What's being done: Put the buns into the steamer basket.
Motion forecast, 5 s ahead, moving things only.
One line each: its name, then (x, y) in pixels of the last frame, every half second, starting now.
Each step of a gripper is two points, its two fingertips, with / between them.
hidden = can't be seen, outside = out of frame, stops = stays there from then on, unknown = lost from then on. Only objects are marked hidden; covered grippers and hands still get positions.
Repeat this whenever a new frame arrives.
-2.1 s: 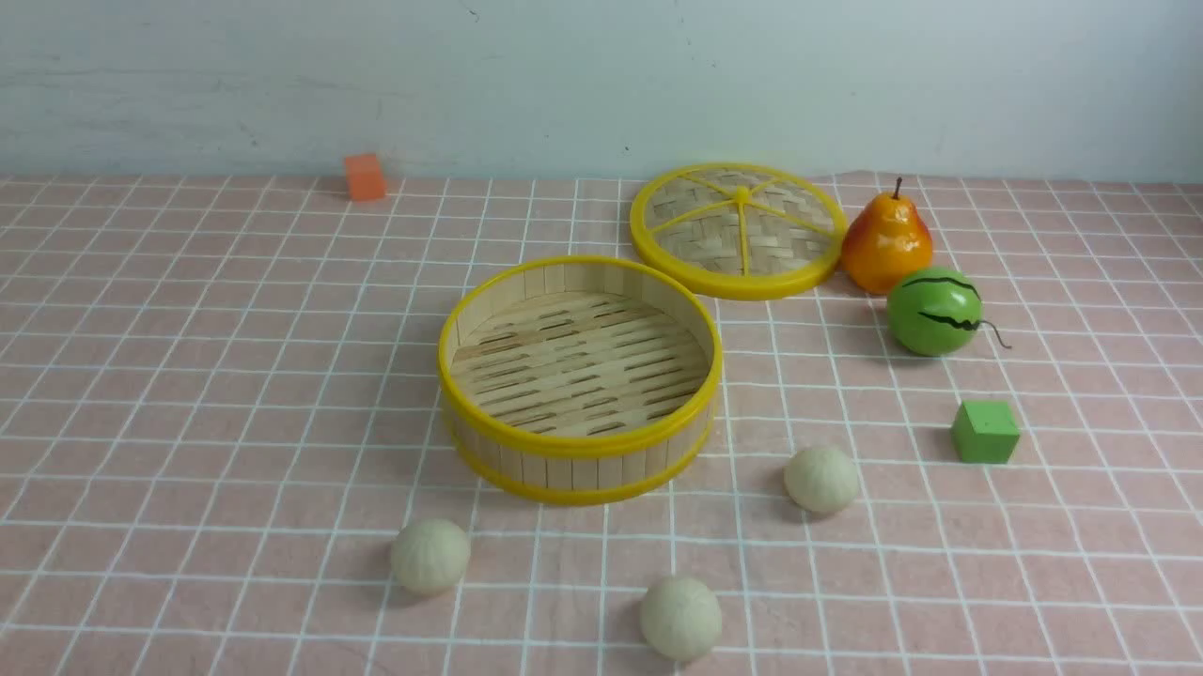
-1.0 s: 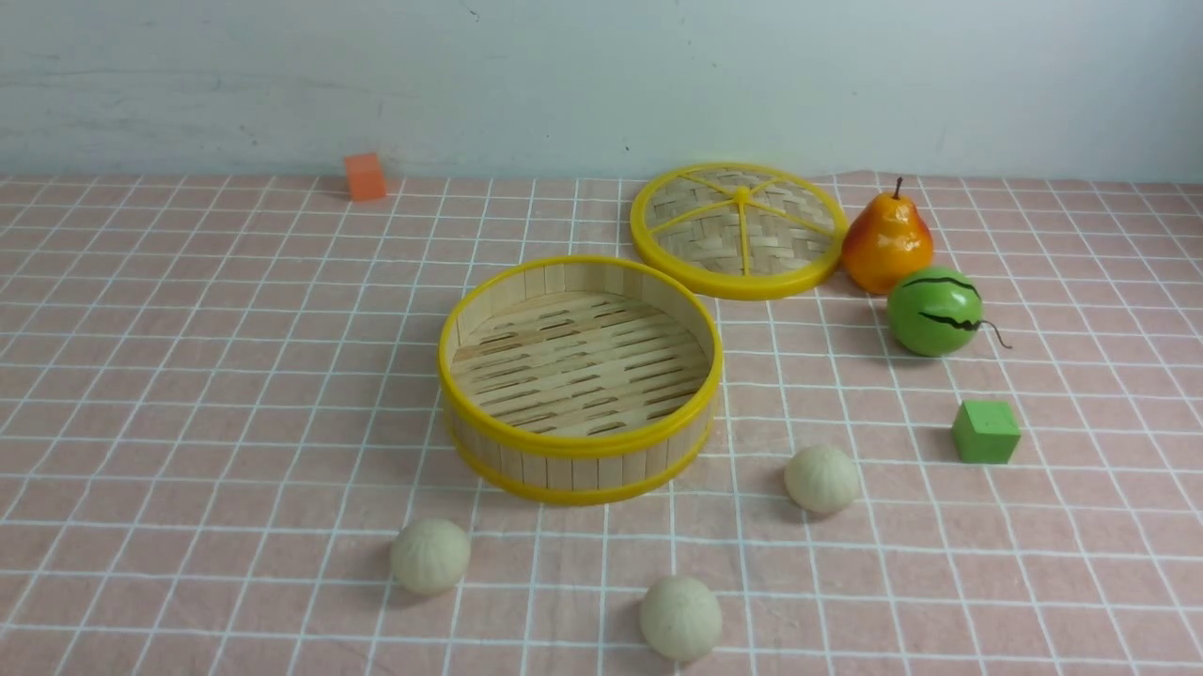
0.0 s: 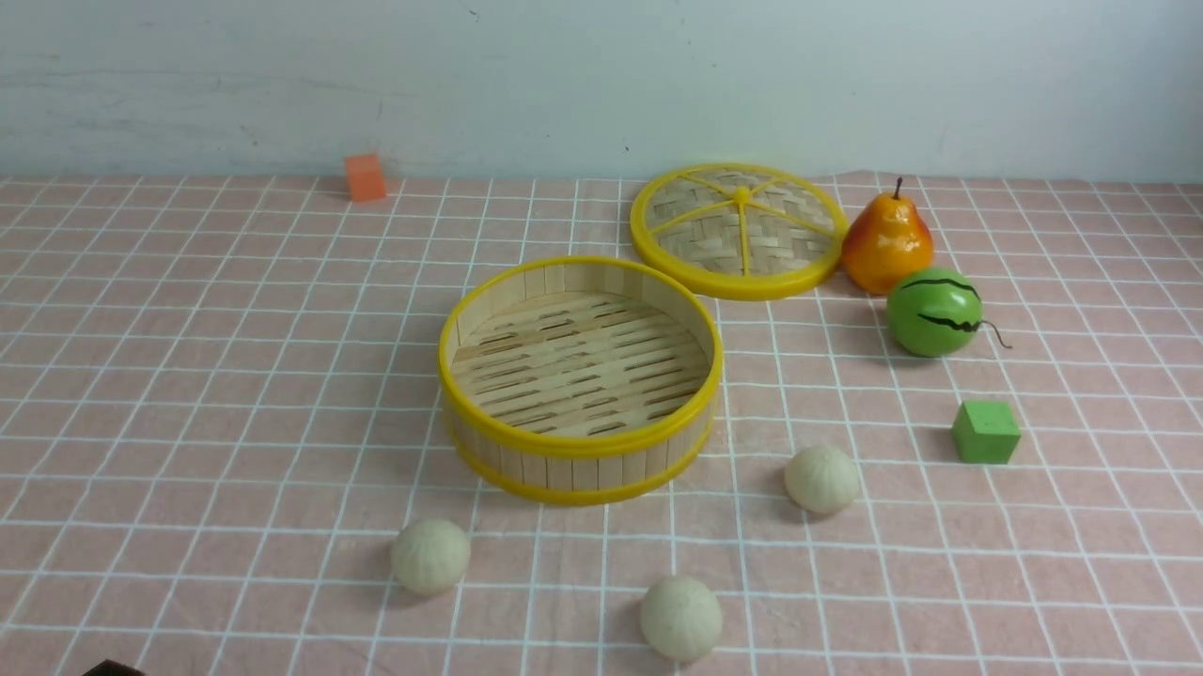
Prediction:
white bun: (430, 556) (430, 556) (430, 556) (429, 558) (427, 561) (485, 280) (521, 376) stops
robot's left gripper: outside (73, 570)/(73, 570) (202, 559)/(202, 559) (371, 516)/(433, 534) (410, 548)/(462, 562) (490, 263)/(492, 264) (507, 366)/(554, 373) (434, 240)/(521, 251) (187, 265)/(200, 266) (72, 540)/(73, 541) (70, 550)/(70, 551)

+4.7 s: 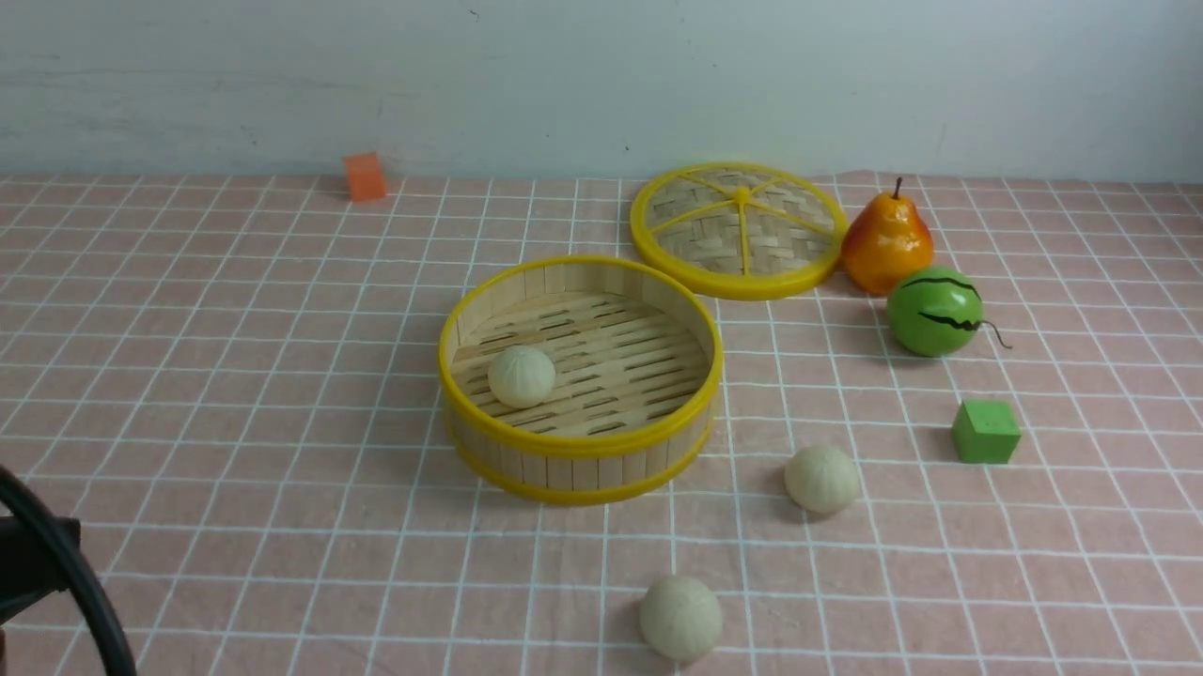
white bun: (680, 616) (680, 616) (680, 616) (680, 616) (680, 616) (680, 616) (660, 550) (635, 468) (614, 403) stops
robot's left gripper: (57, 543)/(57, 543) (77, 537)/(77, 537) (66, 524)/(66, 524) (63, 523)/(64, 523) (61, 536)/(61, 536) (60, 538)/(61, 538) (60, 542)/(60, 542) (58, 542)/(61, 543) (53, 552)/(59, 553) (35, 550)/(42, 552) (32, 550)/(40, 552)
robot's right gripper: outside outside outside outside (908, 592)/(910, 589) (675, 605)/(731, 543) (654, 611)/(678, 586) (618, 380)/(621, 377) (595, 409)/(616, 395) (592, 332)/(670, 287) (828, 357)/(898, 323)

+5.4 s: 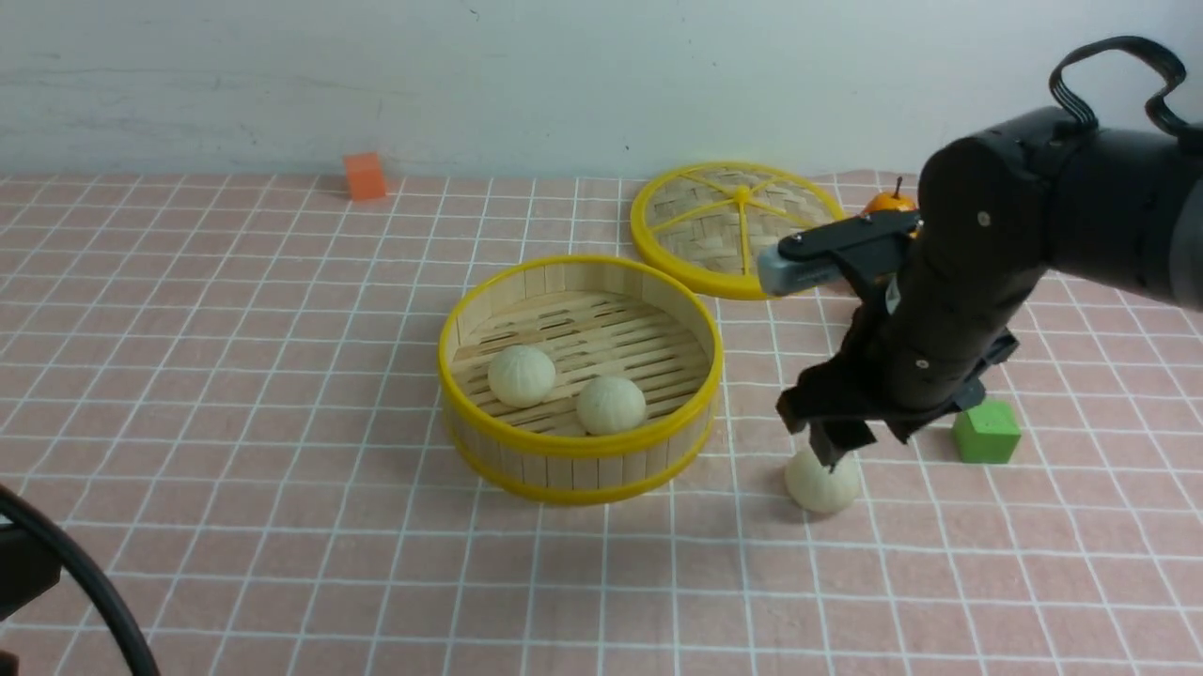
white bun: (821, 479) (800, 439) (746, 338) (652, 329) (649, 362) stops
robot's right gripper: (820, 454)/(888, 430) (795, 485)/(854, 464) (750, 334)/(754, 332) (646, 364)/(664, 356) (634, 313)/(703, 284) (767, 62)/(768, 62) outside (1095, 252)/(1097, 251) (1081, 309)/(1081, 309) outside outside

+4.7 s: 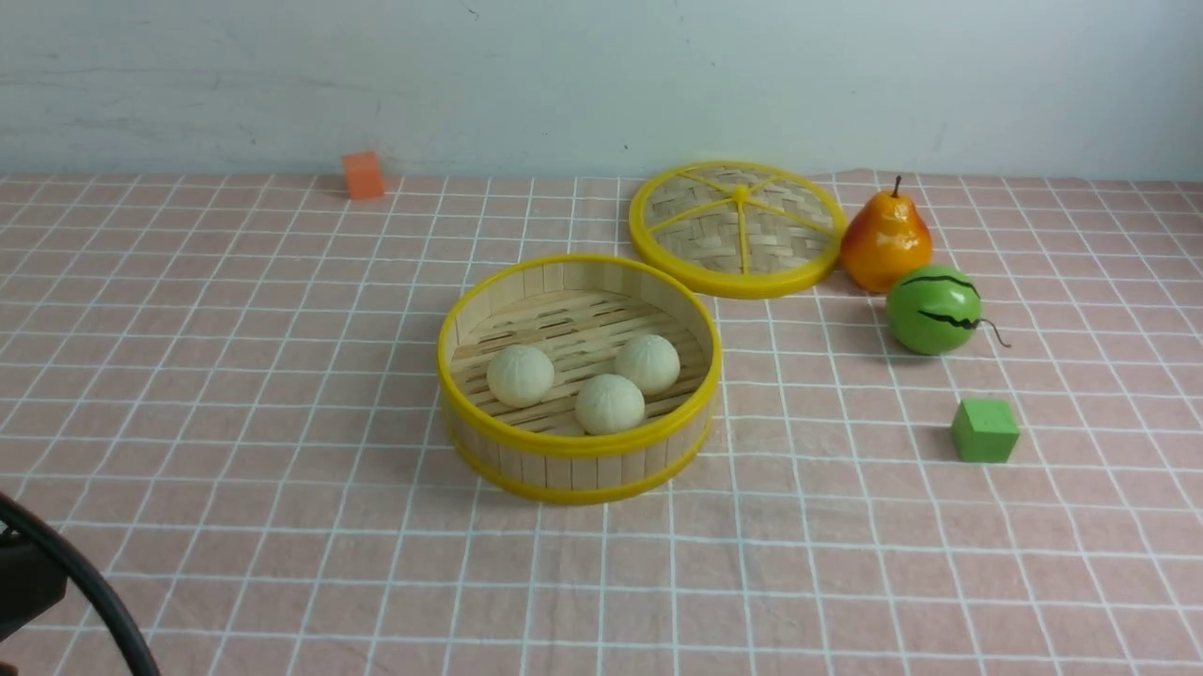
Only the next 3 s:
robot's left gripper: (16, 559)/(48, 568) (15, 559)/(48, 568) (14, 559)/(50, 569) (19, 570)/(56, 580) outside outside outside

